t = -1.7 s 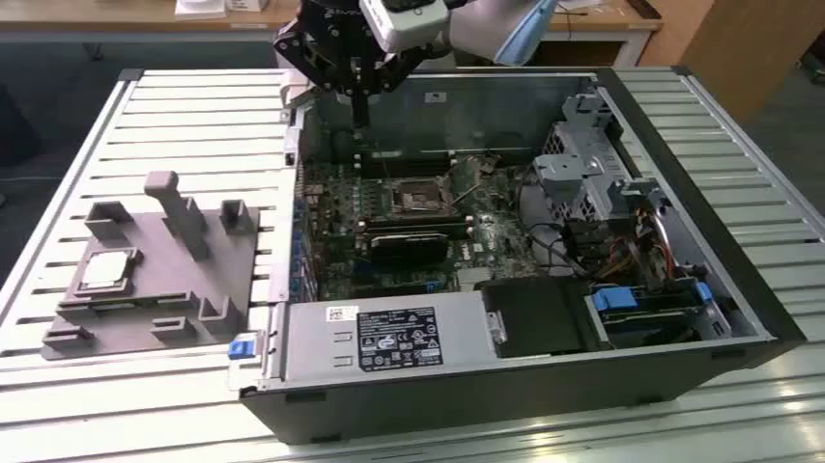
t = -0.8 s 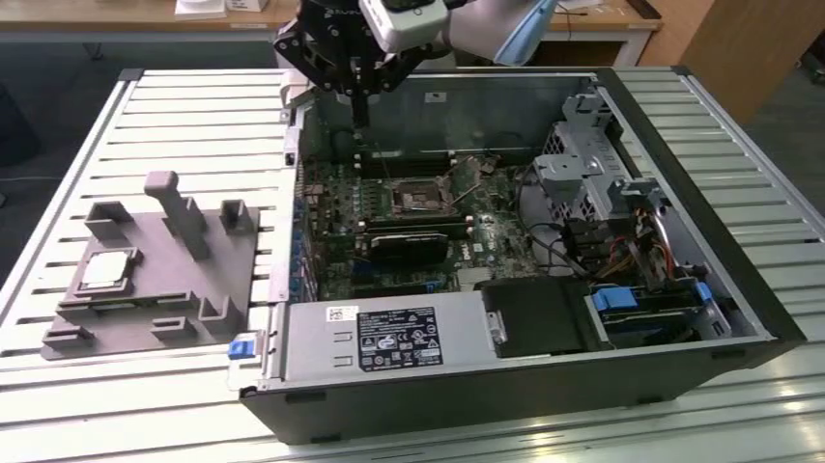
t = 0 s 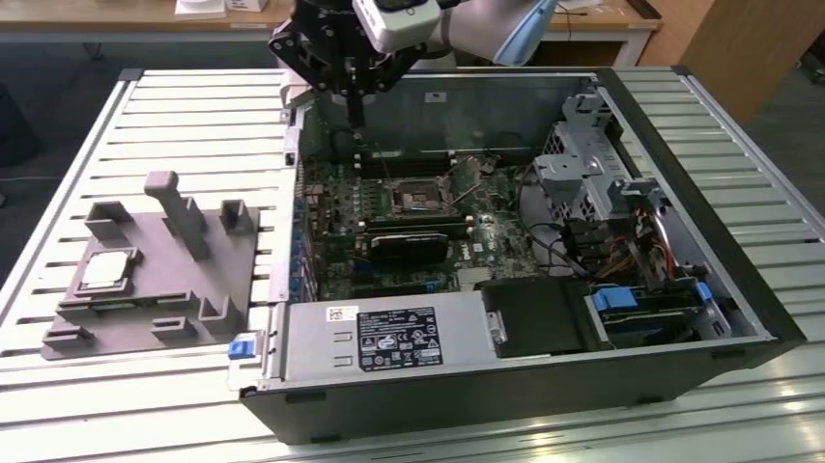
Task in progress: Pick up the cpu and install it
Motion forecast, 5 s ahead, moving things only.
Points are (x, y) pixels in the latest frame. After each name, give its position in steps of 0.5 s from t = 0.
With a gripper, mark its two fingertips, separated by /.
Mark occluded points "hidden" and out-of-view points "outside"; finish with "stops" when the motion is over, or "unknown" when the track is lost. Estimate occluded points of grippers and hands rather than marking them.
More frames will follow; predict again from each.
gripper: (359, 134)/(358, 134) (354, 134)/(354, 134) (349, 134)/(349, 134) (345, 134)/(344, 134) (340, 135)/(339, 135) (336, 135)/(335, 135) (332, 135)/(331, 135) (328, 135)/(327, 135) (324, 136)/(324, 136) (321, 136)/(320, 136) (317, 136)/(316, 136)

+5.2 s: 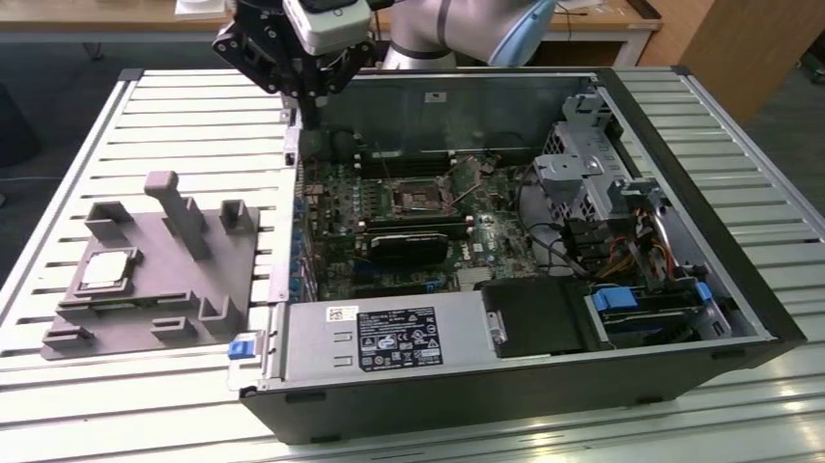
gripper: (316, 136)/(315, 136) (312, 136)/(311, 136) (309, 136)/(308, 136) (306, 137)/(305, 137) (303, 137)/(302, 137) (300, 137)/(299, 137) (297, 137)/(296, 137) (293, 137)/(293, 137) (291, 137)/(290, 137) stops

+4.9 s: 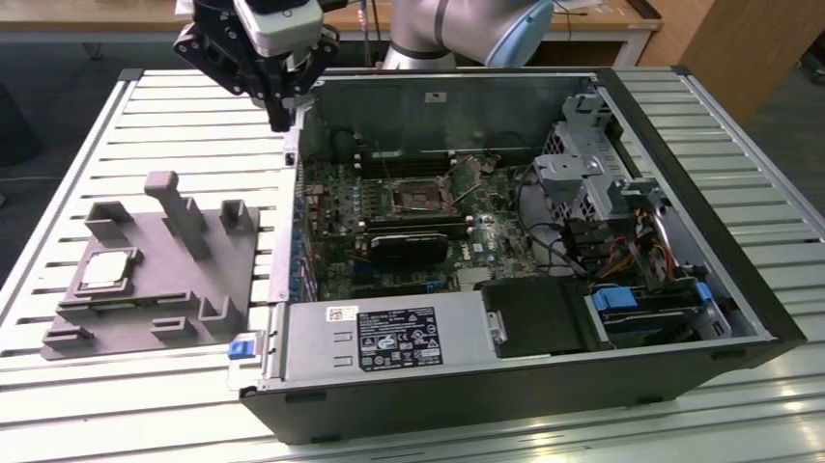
gripper: (286, 138)/(285, 138) (283, 138)/(282, 138) (277, 138)/(276, 138) (269, 139)/(269, 139) (263, 139)/(262, 139) (258, 139)/(257, 139) (253, 139)/(252, 139) (248, 140)/(248, 140) (244, 140)/(243, 140) (238, 140)/(237, 140) (234, 141)/(233, 141)

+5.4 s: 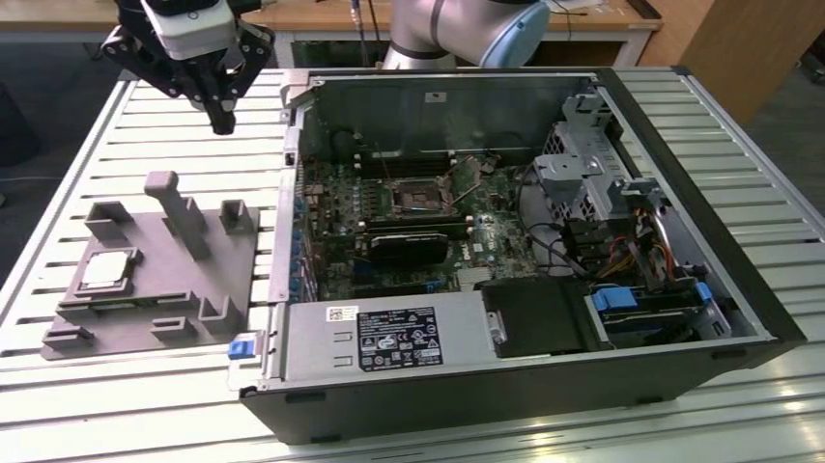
gripper: (231, 141)/(230, 141) (226, 141)/(226, 141) (222, 141)/(222, 141) (218, 142)/(217, 142) (213, 142)/(212, 142) (209, 142)/(208, 142) (205, 142)/(205, 142) (201, 142)/(201, 142) (198, 143)/(197, 143) (193, 143)/(192, 143) (184, 144)/(183, 144)

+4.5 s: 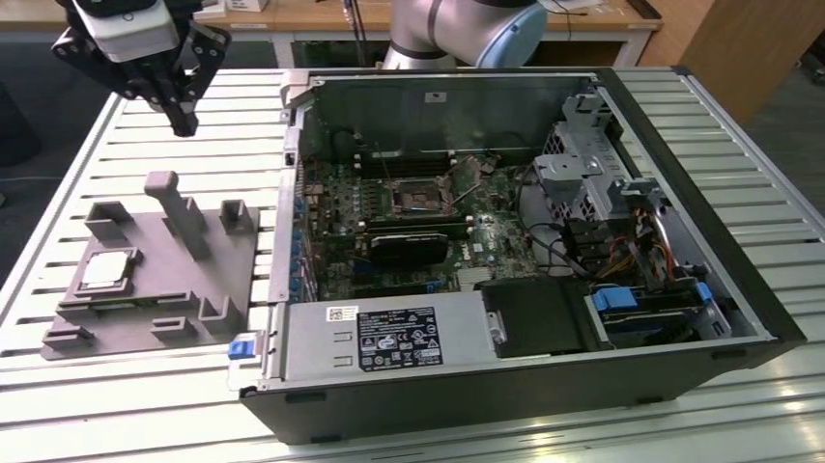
gripper: (193, 143)/(192, 143) (184, 144)/(183, 144) (171, 144)/(170, 144) (162, 145)/(161, 145) (157, 145)/(156, 145) (152, 145)/(151, 145) (146, 146)/(146, 146) (141, 146)/(141, 146) (136, 146)/(135, 146) (131, 147)/(130, 147) (127, 147)/(126, 147)

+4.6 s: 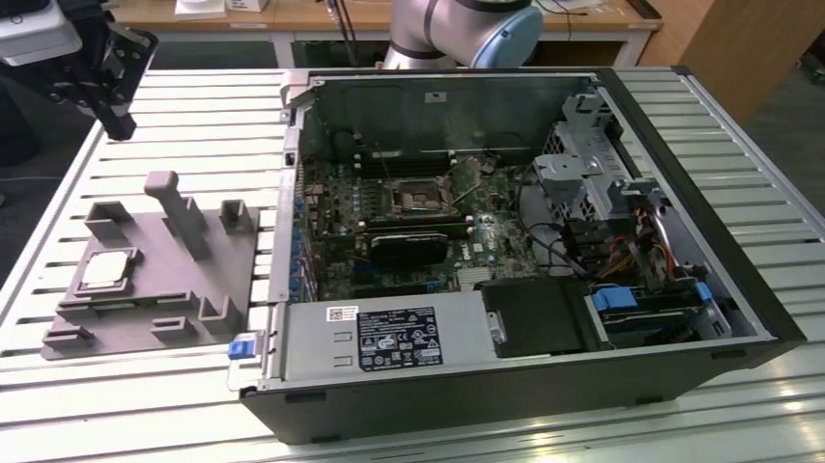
gripper: (130, 147)/(130, 147) (126, 147)/(126, 147) (121, 148)/(121, 148) (117, 148)/(116, 148) (112, 148)/(111, 148) (108, 149)/(107, 149) (102, 149)/(101, 149) (94, 149)/(93, 149) (84, 150)/(84, 150) (71, 151)/(70, 151) (55, 151)/(55, 151)

